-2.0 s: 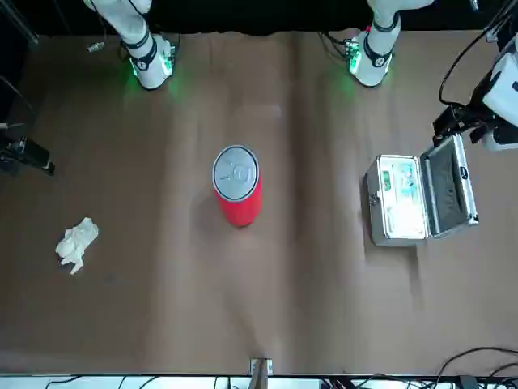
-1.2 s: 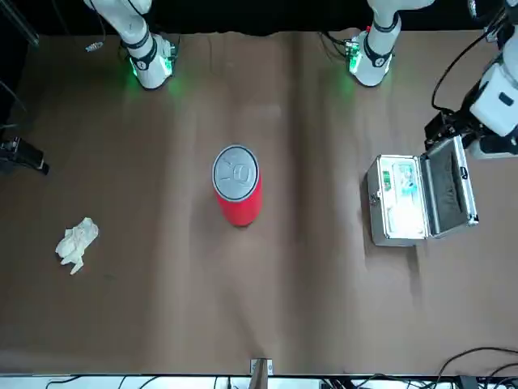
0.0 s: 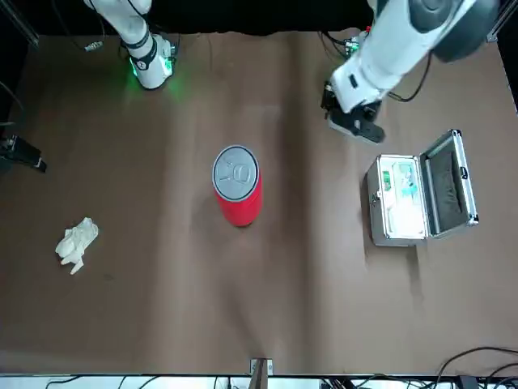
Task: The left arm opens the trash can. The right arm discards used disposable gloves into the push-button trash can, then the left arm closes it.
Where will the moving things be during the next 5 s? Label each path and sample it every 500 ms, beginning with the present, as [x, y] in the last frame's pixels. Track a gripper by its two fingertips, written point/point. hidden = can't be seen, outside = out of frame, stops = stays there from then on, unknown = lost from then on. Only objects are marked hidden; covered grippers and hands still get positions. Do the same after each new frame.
left gripper: [44, 172]/[45, 166] [40, 177]/[42, 170] [33, 185]/[35, 179] [34, 201]/[35, 196] [48, 232]/[48, 229] [72, 239]/[69, 243] [77, 234]/[71, 248] [81, 240]/[71, 256] [85, 241]/[72, 259] [86, 236]/[74, 257] [85, 233]/[73, 254]
right gripper: [326, 117]/[337, 123] [293, 119]/[305, 126] [258, 129]/[270, 136] [238, 141]/[249, 146] [226, 154]/[238, 158] [223, 163]/[234, 167] [223, 168]/[233, 172] [222, 169]/[232, 173] [222, 171]/[232, 175] [222, 170]/[233, 174] [225, 163]/[237, 166]

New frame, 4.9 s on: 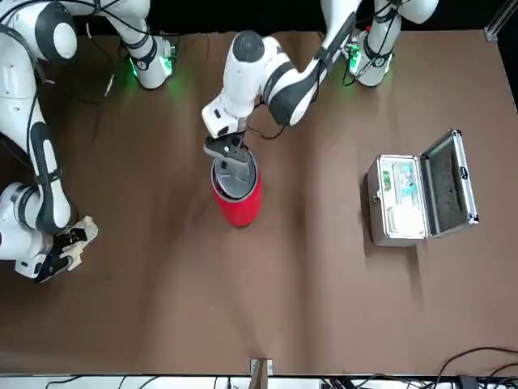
white disposable glove: [77, 241] [75, 242] [72, 243] [71, 245] [70, 241] [115, 221] [166, 191] [193, 174] [203, 168] [210, 171] [218, 169]
left gripper: [85, 233]/[73, 255] [83, 233]/[75, 248] [80, 233]/[77, 242] [81, 235]/[78, 241] [83, 229]/[79, 235] [126, 214]/[123, 218] [177, 188]/[175, 191] [204, 176]/[202, 179] [215, 175]/[213, 177] [221, 181]/[218, 177] [229, 181]/[225, 176]
right gripper: [223, 165]/[234, 169] [238, 147]/[256, 151] [253, 129]/[277, 134] [292, 134]/[312, 140] [342, 149]/[357, 152] [396, 163]/[401, 168] [424, 178]/[427, 185] [435, 179]/[437, 187] [428, 166]/[431, 174] [423, 163]/[426, 170] [422, 162]/[425, 169]

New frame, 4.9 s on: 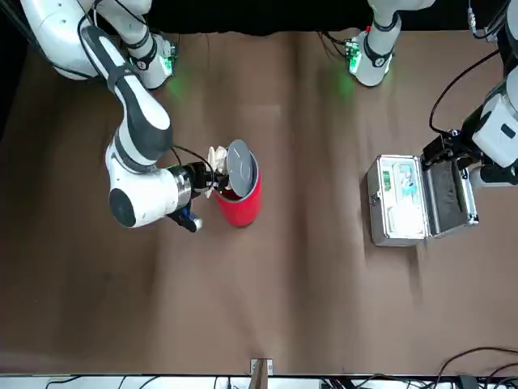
left gripper: [228, 181]/[225, 176] [231, 183]/[228, 177] [233, 184]/[230, 179] [234, 185]/[231, 179] [235, 185]/[233, 180] [234, 185]/[228, 174] [232, 184]/[221, 164] [223, 181]/[209, 160] [177, 202]/[161, 186] [121, 218]/[111, 210] [79, 218]/[75, 216]
right gripper: [422, 162]/[425, 169] [421, 162]/[424, 169] [421, 162]/[424, 169] [421, 162]/[424, 169] [421, 162]/[424, 169] [421, 162]/[424, 169] [421, 162]/[424, 169] [421, 162]/[424, 169] [421, 162]/[424, 169] [409, 162]/[412, 168] [379, 159]/[384, 165]

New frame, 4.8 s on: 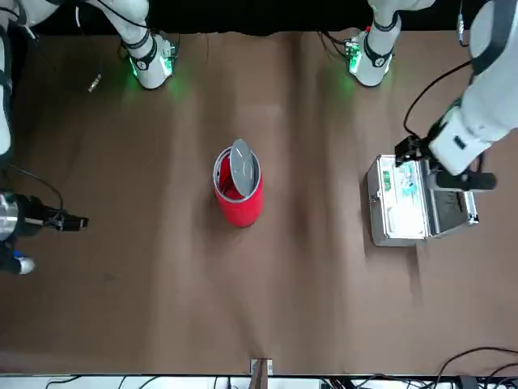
left gripper: [87, 223]/[83, 220] [65, 211]/[64, 208] [43, 200]/[44, 196] [34, 174]/[36, 169] [37, 168]/[39, 162] [41, 166]/[43, 160] [37, 166]/[39, 160] stops
right gripper: [397, 161]/[401, 167] [352, 155]/[359, 161] [307, 148]/[318, 156] [275, 137]/[286, 144] [257, 142]/[268, 149] [243, 150]/[255, 157] [241, 156]/[253, 163] [239, 159]/[251, 165] [237, 162]/[248, 167] [234, 163]/[246, 169] [232, 165]/[244, 169]

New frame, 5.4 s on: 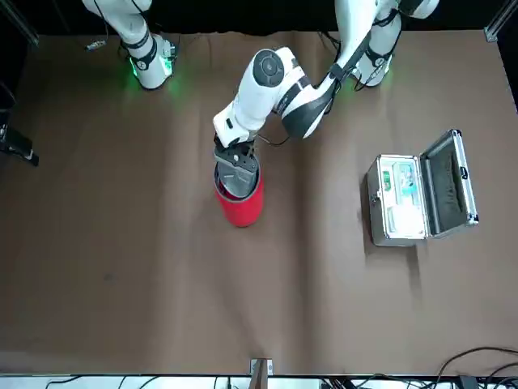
right gripper: [231, 167]/[243, 172] [228, 169]/[239, 174] [226, 170]/[238, 175] [225, 170]/[236, 175] [224, 170]/[236, 175] [224, 170]/[236, 175] [230, 162]/[242, 166] [242, 146]/[256, 148] [260, 127]/[285, 128] [283, 134]/[306, 137] [327, 142]/[343, 146]

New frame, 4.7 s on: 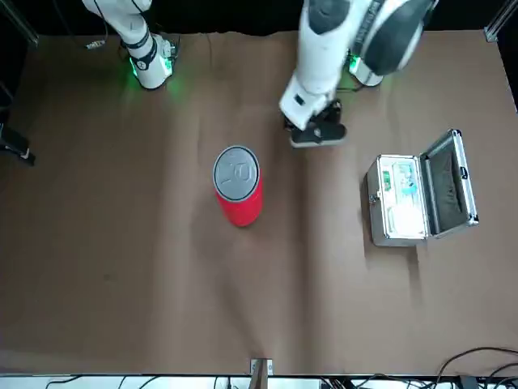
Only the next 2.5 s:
left gripper: [32, 165]/[35, 158] [35, 158]/[38, 152] [38, 153]/[40, 147] stops
right gripper: [291, 138]/[312, 141] [345, 144]/[359, 148] [394, 150]/[402, 155] [419, 154]/[424, 159] [430, 153]/[434, 159] [439, 152]/[442, 158]

